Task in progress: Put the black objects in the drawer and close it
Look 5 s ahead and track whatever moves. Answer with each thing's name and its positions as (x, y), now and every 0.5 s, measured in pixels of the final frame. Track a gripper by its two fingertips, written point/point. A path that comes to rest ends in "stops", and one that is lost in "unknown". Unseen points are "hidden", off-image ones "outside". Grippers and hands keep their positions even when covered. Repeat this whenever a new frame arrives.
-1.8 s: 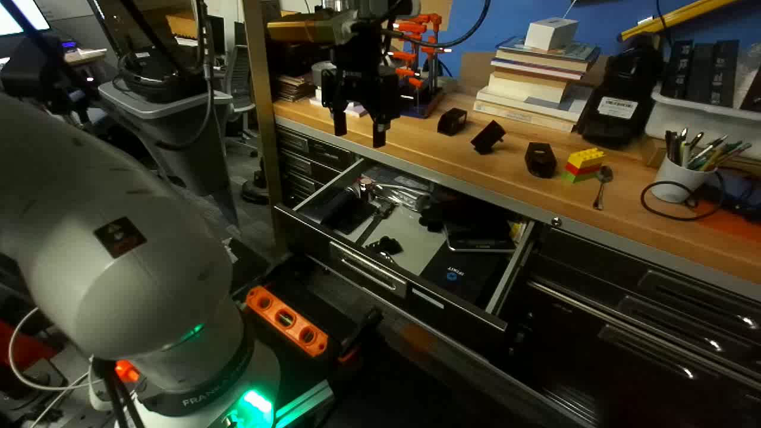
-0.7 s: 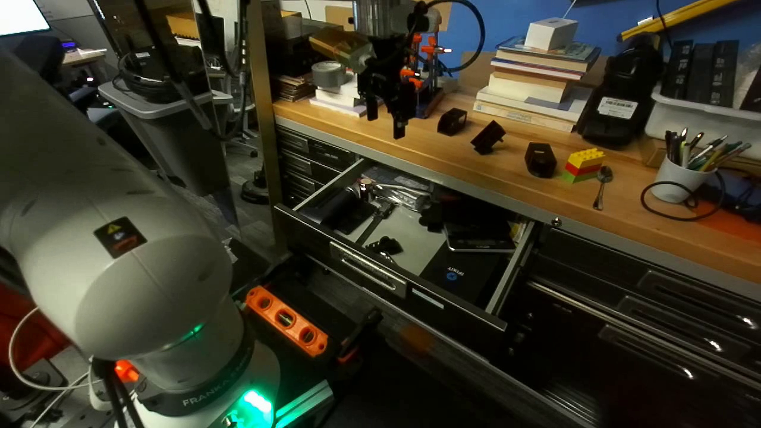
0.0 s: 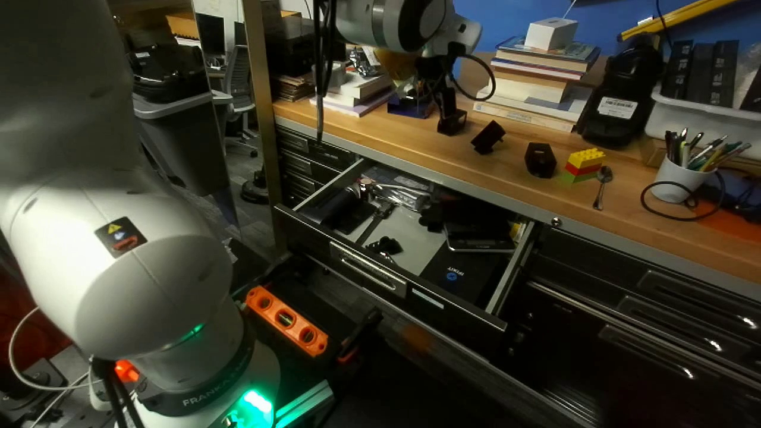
black angled bracket: (487, 137) (487, 137) (487, 137) (487, 137) (487, 137) (487, 137) (489, 138) (487, 140) (472, 145) (425, 168) (387, 206)
gripper: (445, 122)/(429, 100) (472, 136)/(455, 116) (481, 132)/(464, 114) (477, 139)/(462, 125) (484, 143)/(469, 127) (488, 148)/(474, 131) (498, 149)/(488, 136) (496, 146)/(490, 139) (481, 152)/(474, 145) (436, 180)/(428, 172) (394, 220)/(385, 210)

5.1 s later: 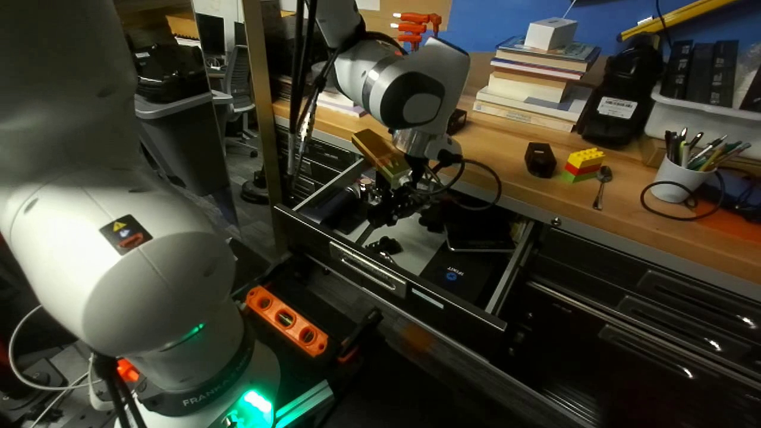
black angled bracket: (382, 212) (365, 227) stops
gripper: (391, 224)/(382, 214) (371, 244)/(362, 234) (361, 236)/(352, 226) (374, 240)/(354, 220) (411, 221)/(389, 198) (420, 167)/(395, 146) (424, 132)/(397, 117) (438, 119)/(409, 110) (449, 122)/(420, 114) (463, 127)/(436, 120) (461, 129)/(446, 125)

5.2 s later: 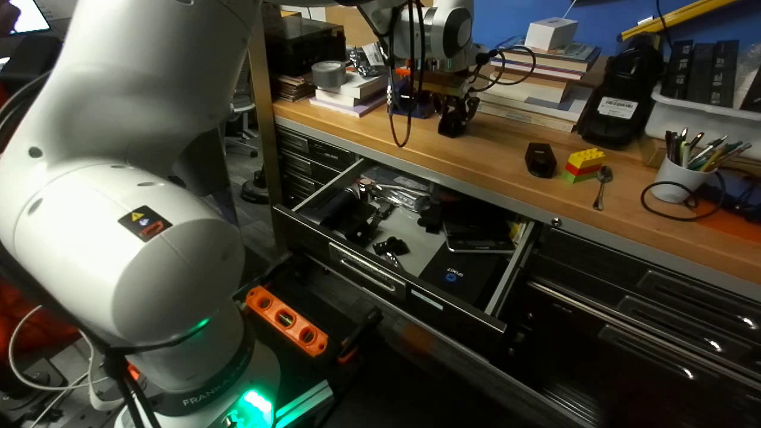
black angled bracket: (360, 224) (360, 224) (360, 224) (360, 224) (359, 225) (352, 235) (352, 236) (352, 238) (342, 248) (346, 255) (351, 257)
black block with label: (452, 122) (433, 133) (395, 150) (368, 183) (346, 215) (334, 224) (334, 224) (332, 224) (324, 232) (322, 234) (335, 229)
black metal drawer: (405, 245) (405, 245) (405, 245) (405, 245) (405, 246) (400, 252) (399, 252) (398, 253) (392, 261) stops
gripper: (462, 131)/(447, 127) (445, 142)/(430, 137) (401, 161)/(388, 154) (378, 192)/(367, 182) (357, 215)/(348, 204) (343, 220)/(336, 208) (349, 221)/(340, 209) (352, 224)/(342, 213) (335, 234)/(324, 222) (338, 243)/(323, 223) (328, 216)/(310, 196)

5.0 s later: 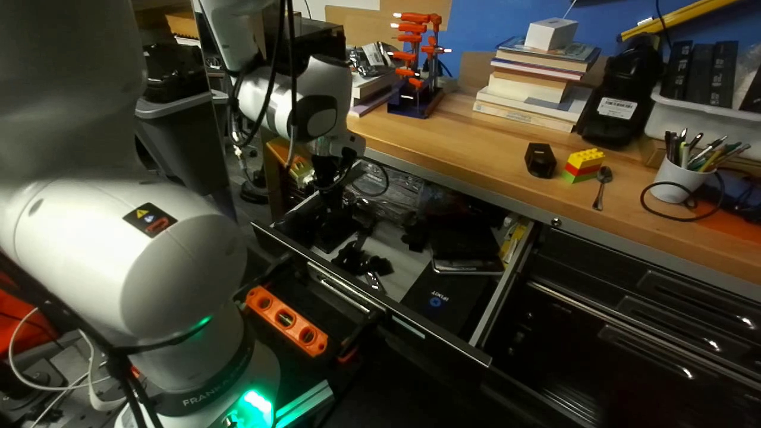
gripper: (328, 216)/(310, 196) (330, 172)/(310, 154) (392, 134)/(365, 121) (465, 99)/(437, 89) (508, 120)/(488, 104) (543, 139)/(531, 120) (555, 149)/(550, 132) (550, 156)/(548, 142) (548, 159)/(545, 144) (545, 162)/(542, 146) (528, 166)/(524, 147)

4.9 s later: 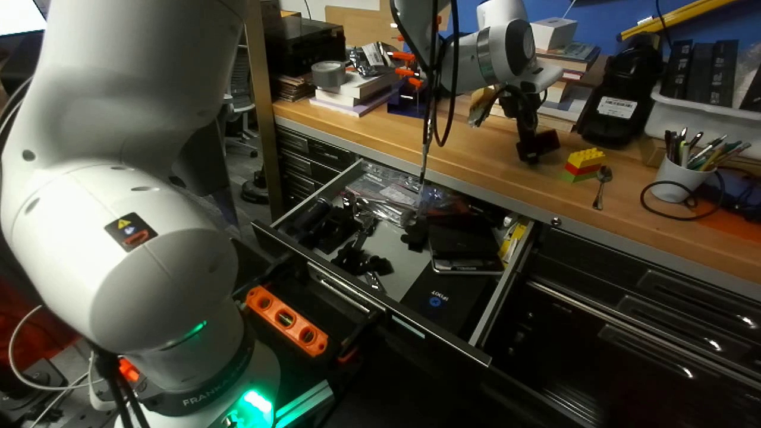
black angled bracket: (351, 257) (351, 257) (351, 257) (351, 257) (351, 257) (351, 257) (351, 257) (351, 257) (347, 255) (340, 252) (335, 250)
black hexagonal block: (539, 145) (544, 149) (545, 150) (545, 150) (547, 148) (547, 147) (519, 159) (460, 187) (414, 210) (379, 228) (358, 239)
gripper: (535, 163)/(532, 145) (523, 169)/(517, 150) (524, 165)/(518, 144) (537, 156)/(528, 135) (540, 156)/(531, 139) (539, 155)/(532, 144) (520, 160)/(514, 150) (461, 178)/(453, 167) (407, 213)/(398, 200) (396, 238)/(388, 224) (394, 254)/(389, 232)

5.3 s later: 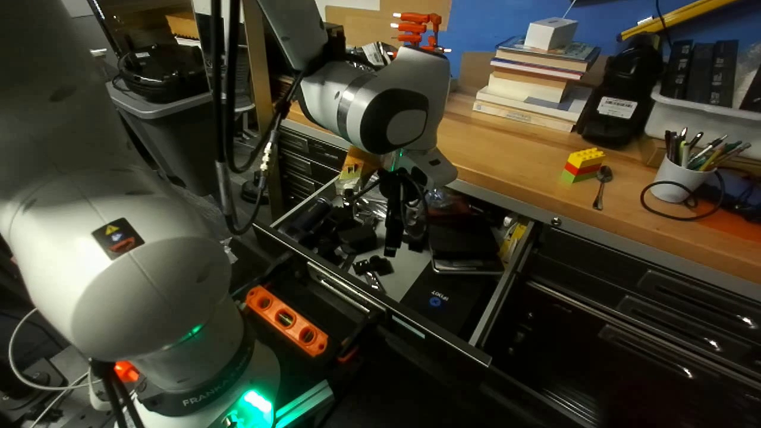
black angled bracket: (335, 250) (335, 250) (335, 250) (335, 250) (353, 224) hidden hidden hidden hidden hidden hidden
black metal drawer: (392, 265) (392, 265) (392, 265) (392, 265) (404, 246) (417, 230) (426, 220) stops
gripper: (390, 255)/(391, 227) (372, 263)/(385, 240) (354, 285)/(374, 266) (348, 293)/(372, 276) (367, 276)/(392, 255) (374, 242)/(394, 217) (376, 220)/(391, 194) (383, 220)/(392, 191) (386, 263)/(397, 231) (375, 313)/(389, 283) (377, 283)/(389, 254)

